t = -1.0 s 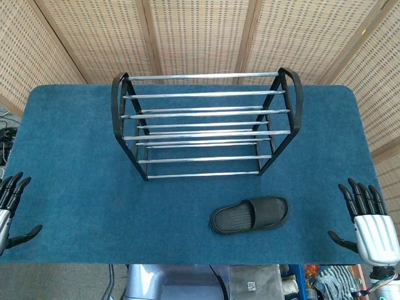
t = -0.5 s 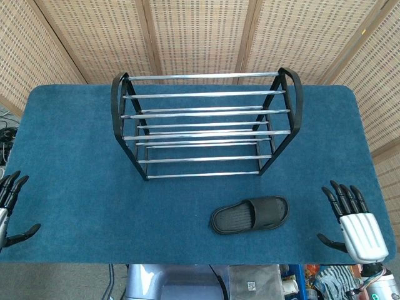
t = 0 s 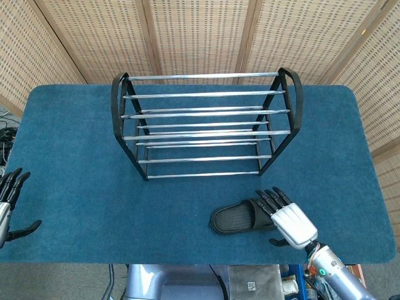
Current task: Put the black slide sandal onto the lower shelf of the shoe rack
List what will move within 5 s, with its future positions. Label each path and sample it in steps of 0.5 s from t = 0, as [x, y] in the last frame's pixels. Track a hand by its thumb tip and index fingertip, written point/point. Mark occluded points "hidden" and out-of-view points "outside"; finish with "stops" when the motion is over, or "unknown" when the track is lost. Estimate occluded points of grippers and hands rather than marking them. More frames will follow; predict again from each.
black slide sandal: [250, 215] [250, 215] [250, 215] [250, 215] [245, 215] [226, 218] [215, 201] [211, 174] [215, 159] [216, 153] [207, 155]
left robot hand: [41, 221]/[29, 173] [43, 221]/[34, 172] [41, 220]/[31, 172] [42, 219]/[32, 171] [44, 220]/[34, 171] [43, 218]/[34, 170] [40, 214]/[28, 166] [40, 212]/[28, 165] [42, 211]/[31, 164] [43, 212]/[33, 165] [44, 213]/[34, 165]
right robot hand: [270, 241]/[257, 202] [246, 237]/[226, 199] [235, 238]/[218, 203] [234, 234]/[217, 202] [230, 236]/[213, 210] [216, 248]/[193, 231] [212, 236]/[188, 225] [210, 210]/[187, 202] [213, 193]/[191, 186] [210, 189]/[187, 175] [209, 192]/[188, 180]

